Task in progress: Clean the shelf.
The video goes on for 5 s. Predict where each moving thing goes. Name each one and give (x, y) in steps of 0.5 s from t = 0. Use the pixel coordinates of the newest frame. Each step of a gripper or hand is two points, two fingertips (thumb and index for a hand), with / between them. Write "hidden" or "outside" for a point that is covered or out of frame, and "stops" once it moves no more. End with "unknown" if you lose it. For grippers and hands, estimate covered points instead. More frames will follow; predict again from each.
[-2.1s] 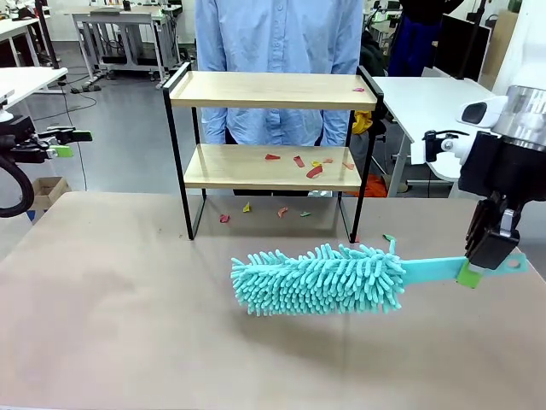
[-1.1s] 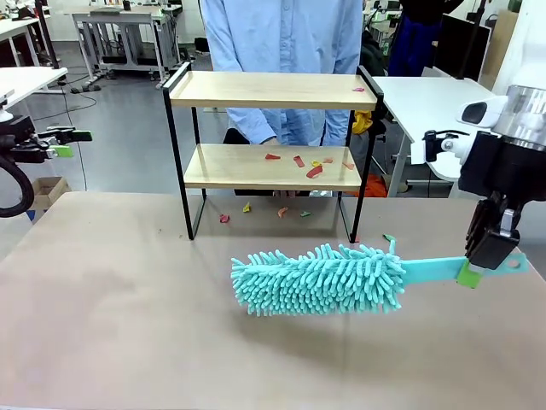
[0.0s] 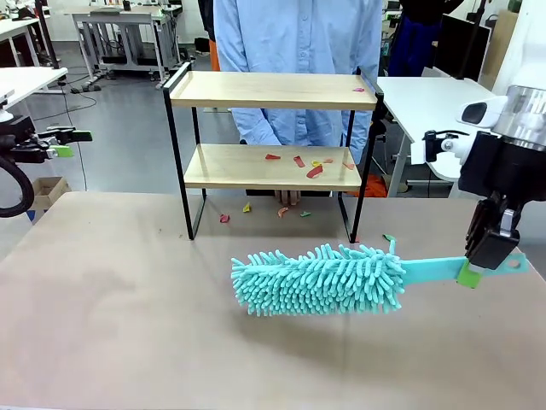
turquoise microfiber duster: (350, 277) (328, 280) (300, 271) (273, 262) (252, 251) (230, 240) (221, 227) (216, 222) stops
robot's right gripper: (465, 283)/(465, 288) (438, 291)/(437, 295) (356, 303)/(349, 305) (331, 302)/(323, 304) (289, 296)/(281, 296) (239, 285)/(231, 284) (212, 266)/(204, 265) (199, 257)/(192, 256) (198, 259)/(192, 258) (204, 254)/(197, 253) (198, 258)/(192, 257)

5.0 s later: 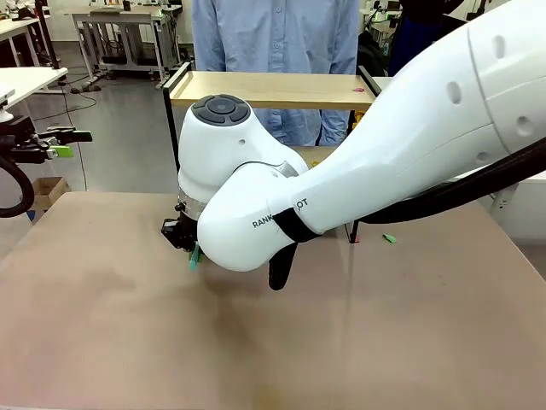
turquoise microfiber duster: (215, 218) (216, 218) (231, 216) (262, 212) (298, 212) (323, 211) (334, 213) (332, 218) (330, 223) (332, 226) (334, 229)
robot's right gripper: (198, 258)/(192, 257) (202, 261)/(196, 260) (213, 260)/(207, 259) (255, 255)/(249, 253) (301, 251)/(296, 250) (339, 257)/(333, 256) (343, 255)/(337, 254) (345, 252)/(339, 251) (363, 255)/(357, 255) (370, 254)/(366, 256) (410, 253)/(407, 255)

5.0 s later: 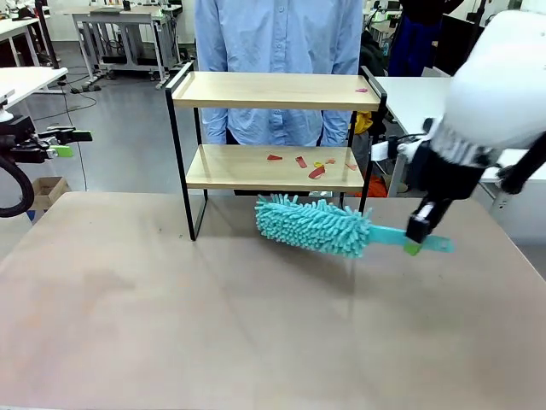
turquoise microfiber duster: (334, 229) (374, 236) (405, 242) (404, 243) (404, 243) (404, 243) (404, 243) (401, 241) (386, 226) (361, 209) (296, 182)
hand on the left: outside outside outside outside outside (303, 123)/(308, 128) (313, 140)/(309, 149) (312, 139)/(309, 147) (304, 131)/(305, 137) (298, 125)/(302, 129) outside
robot's right gripper: (410, 253)/(407, 255) (486, 243)/(485, 247) (516, 250)/(516, 255) (515, 251)/(515, 255) (515, 251)/(515, 255) (515, 251)/(515, 255) (515, 251)/(515, 255) (515, 251)/(515, 255) (514, 250)/(514, 255) (470, 232)/(468, 236) (358, 225)/(351, 226)

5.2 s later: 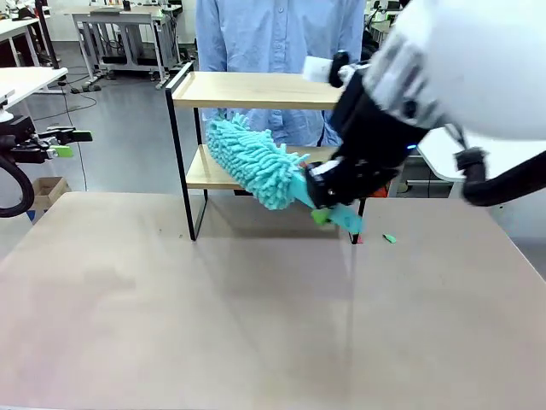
turquoise microfiber duster: (270, 171) (267, 173) (247, 168) (220, 151) (218, 148) (219, 157) (228, 159) (253, 157) (316, 157) (351, 157) (351, 156)
red paper scrap: (301, 162) hidden hidden (301, 162) hidden hidden hidden hidden hidden (351, 239) (351, 239)
large red paper scrap: hidden hidden hidden (317, 173) (317, 173) (317, 173) (317, 173) (317, 173) hidden (362, 237) (362, 237)
yellow paper scrap: hidden hidden hidden hidden (318, 164) (318, 164) (318, 164) (318, 164) hidden (356, 226) (356, 226)
small orange paper scrap: hidden hidden hidden hidden (330, 161) (330, 161) (330, 161) (330, 161) hidden (337, 227) (337, 227)
orange paper scrap: hidden hidden (352, 167) (352, 167) (352, 167) (352, 167) (352, 167) (352, 167) (352, 167) (363, 226) (363, 226)
robot's right gripper: (320, 219)/(312, 220) (321, 220)/(313, 220) (276, 212)/(268, 212) (221, 187)/(213, 185) (209, 187)/(202, 185) (209, 203)/(202, 202) (209, 204)/(202, 203) (245, 200)/(239, 199) (311, 205)/(305, 203) (368, 207)/(362, 205) (365, 208)/(359, 206)

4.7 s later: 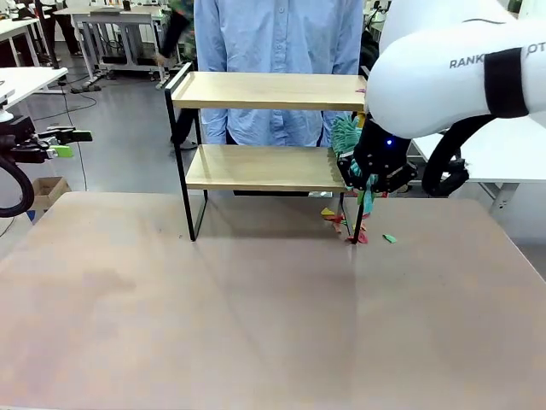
turquoise microfiber duster: (356, 157) (348, 155) (345, 186) (342, 217) (375, 246) (408, 269) (407, 270) (407, 271) (401, 253) (370, 205) (341, 198)
robot's left gripper: (75, 154)/(94, 137) (75, 154)/(94, 137) (75, 154)/(94, 137) (75, 154)/(94, 137) (75, 154)/(94, 137) (75, 154)/(94, 137) (75, 154)/(94, 137) (75, 154)/(94, 137) (70, 152)/(92, 135) (40, 156)/(65, 135) (46, 191)/(70, 169)
robot's right gripper: (368, 205)/(361, 204) (356, 195)/(349, 193) (354, 195)/(348, 195) (424, 235)/(421, 237) (494, 257)/(492, 260) (519, 276)/(518, 280) (518, 276)/(517, 280) (518, 276)/(517, 280) (511, 267)/(510, 271) (467, 221)/(466, 224) (437, 208)/(438, 212)

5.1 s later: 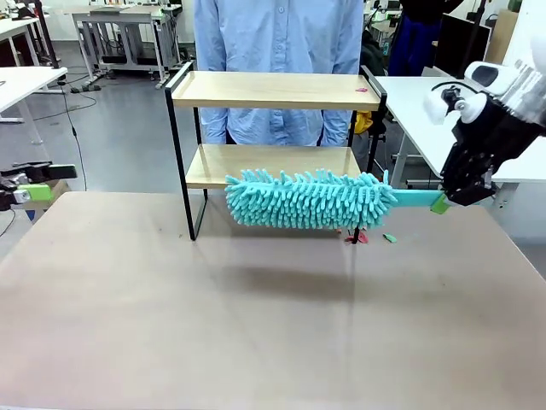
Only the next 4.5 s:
turquoise microfiber duster: (335, 199) (335, 203) (317, 201) (310, 203) (311, 204) (311, 205) (311, 206) (312, 208) (313, 211) (313, 213)
robot's left gripper: (51, 195)/(75, 172) (48, 192)/(71, 170) (95, 212)/(112, 184) (139, 196)/(150, 167) (181, 208)/(191, 178) (219, 222)/(225, 193) (236, 229)/(240, 201) (244, 226)/(247, 205) (249, 220)/(250, 213) (248, 219)/(249, 214)
robot's right gripper: (434, 210)/(435, 214) (434, 212)/(435, 216) (415, 209)/(417, 214) (406, 209)/(408, 214) (408, 210)/(411, 214) stops

